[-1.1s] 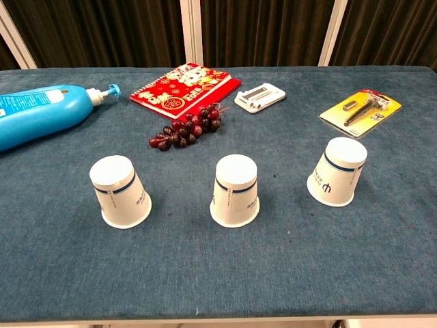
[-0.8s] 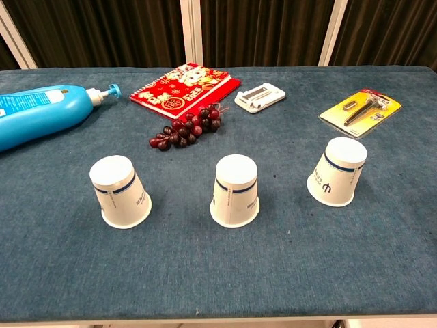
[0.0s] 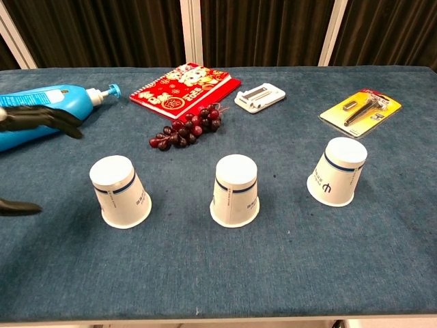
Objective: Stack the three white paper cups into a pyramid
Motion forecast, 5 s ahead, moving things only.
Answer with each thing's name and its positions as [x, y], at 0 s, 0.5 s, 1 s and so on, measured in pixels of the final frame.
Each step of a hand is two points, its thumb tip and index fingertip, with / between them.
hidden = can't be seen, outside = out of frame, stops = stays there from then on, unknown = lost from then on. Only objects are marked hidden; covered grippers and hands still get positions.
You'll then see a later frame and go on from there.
white paper cup with blue stripe: [121, 192] [121, 192] [124, 190] [147, 183] [186, 186] [191, 185] stops
white paper cup with blue stripe: [337, 172] [337, 172] [337, 172] [337, 172] [337, 172] [337, 172] [335, 172] [330, 169] [311, 133] [255, 103] [209, 132]
left robot hand: [41, 209]/[82, 136] [107, 208]/[131, 151] [121, 195]/[132, 158] [147, 187]/[150, 150] [189, 194]/[194, 151] [170, 192]/[189, 130] [86, 159]/[101, 95] [28, 148]/[40, 84] [15, 148]/[26, 85] outside outside
right robot hand: outside outside outside outside outside outside [382, 172]/[340, 112] [347, 169]/[318, 132] [327, 133]/[301, 99] [272, 103]/[241, 63] [222, 132]/[189, 94]

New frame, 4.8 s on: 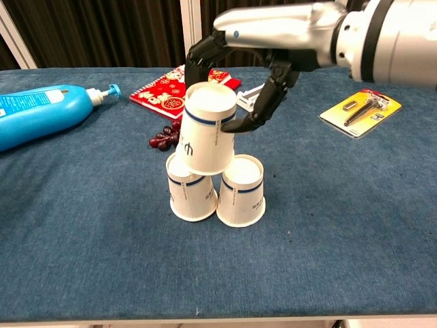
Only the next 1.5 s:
white paper cup with blue stripe: [208, 128] [211, 138] stops
right robot hand: [221, 128]/[188, 90] [223, 138]/[190, 100] [223, 133]/[175, 82] [392, 93]/[363, 18]

